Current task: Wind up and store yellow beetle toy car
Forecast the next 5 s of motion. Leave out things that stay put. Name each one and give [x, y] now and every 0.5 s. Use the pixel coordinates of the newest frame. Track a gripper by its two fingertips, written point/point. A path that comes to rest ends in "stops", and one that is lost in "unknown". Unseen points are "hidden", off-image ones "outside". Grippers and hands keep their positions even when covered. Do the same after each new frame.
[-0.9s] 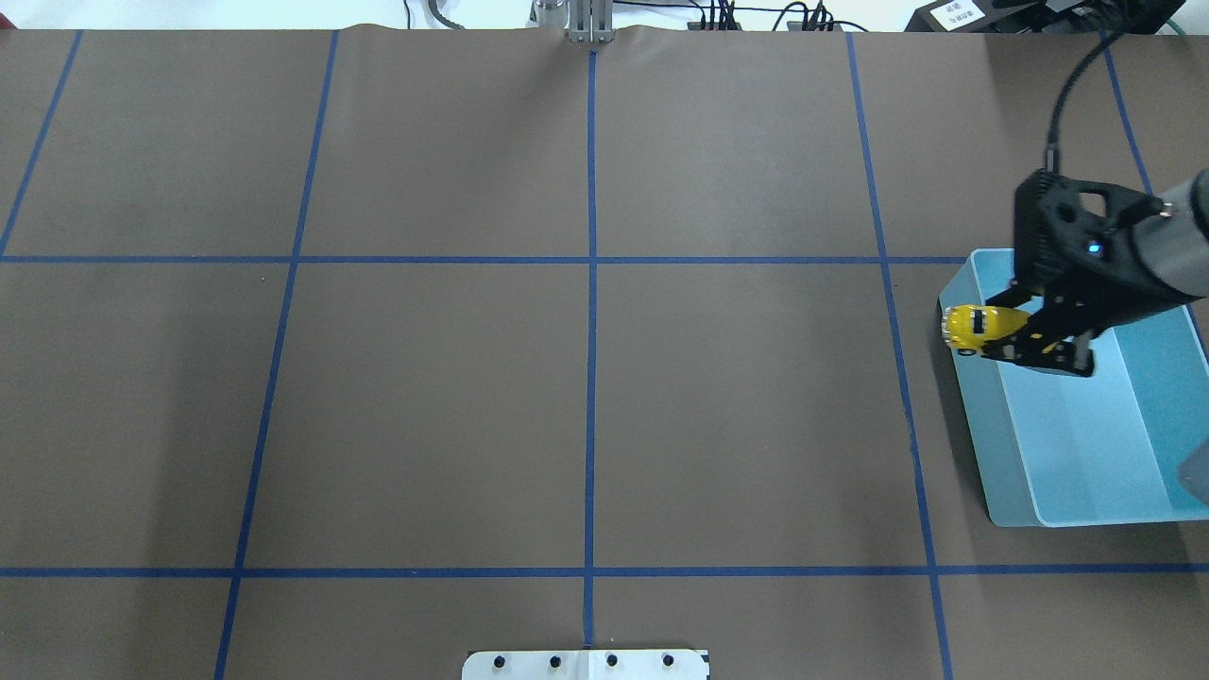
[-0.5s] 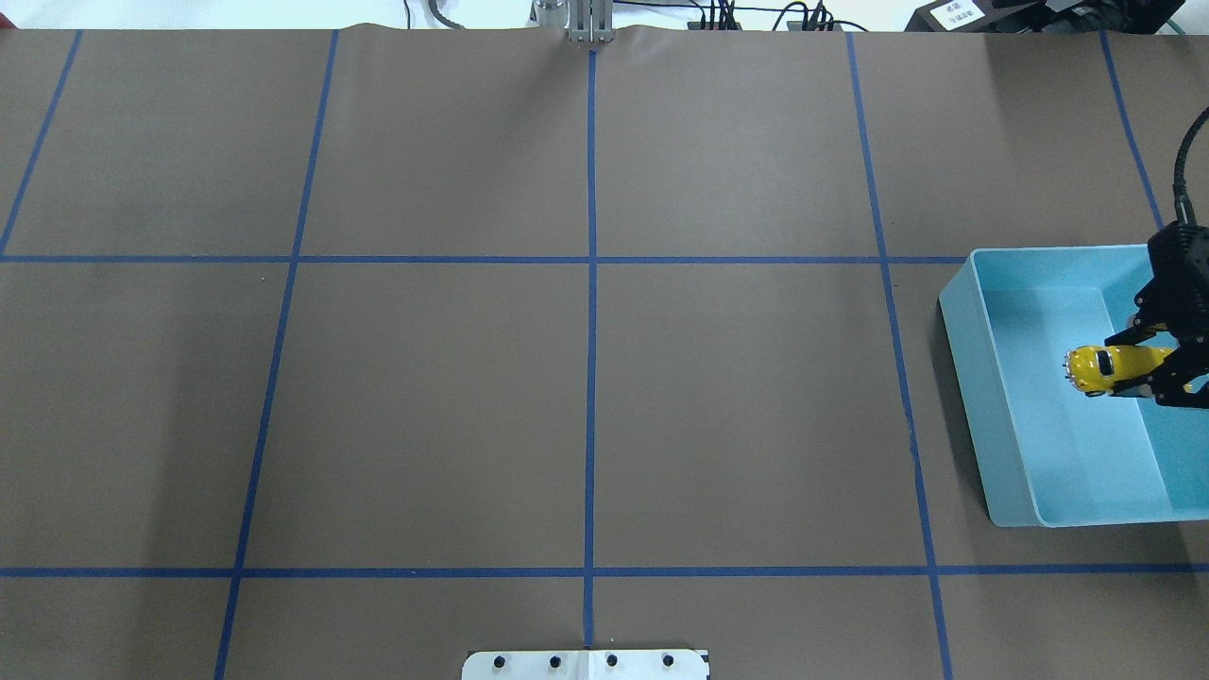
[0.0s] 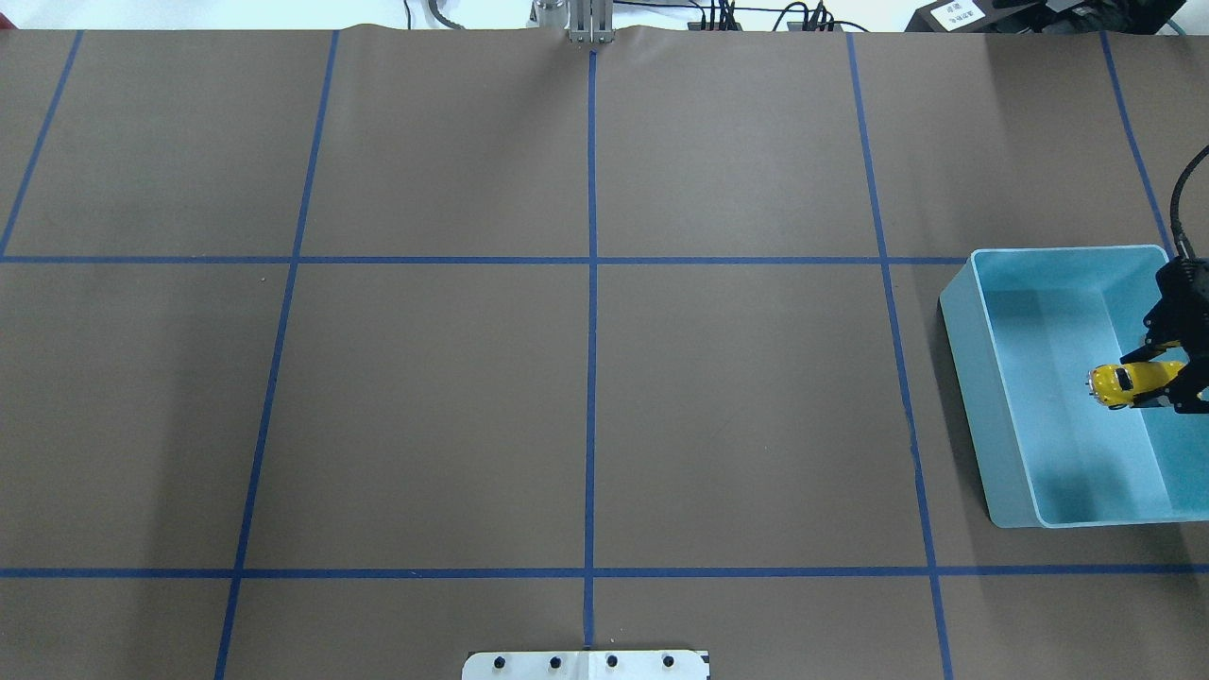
yellow beetle toy car: [1137, 383] [1117, 382] [1097, 380] [1081, 382] [1069, 387] [1057, 391] stops
robot's right gripper: [1149, 403]/[1137, 366] [1135, 394]/[1125, 360] [1110, 388]/[1100, 355] [1089, 402]/[1078, 369] [1082, 404]/[1070, 372] [1079, 404]/[1068, 372] [1086, 413]/[1064, 355] [1109, 373]/[1093, 299] [1206, 271]/outside outside outside

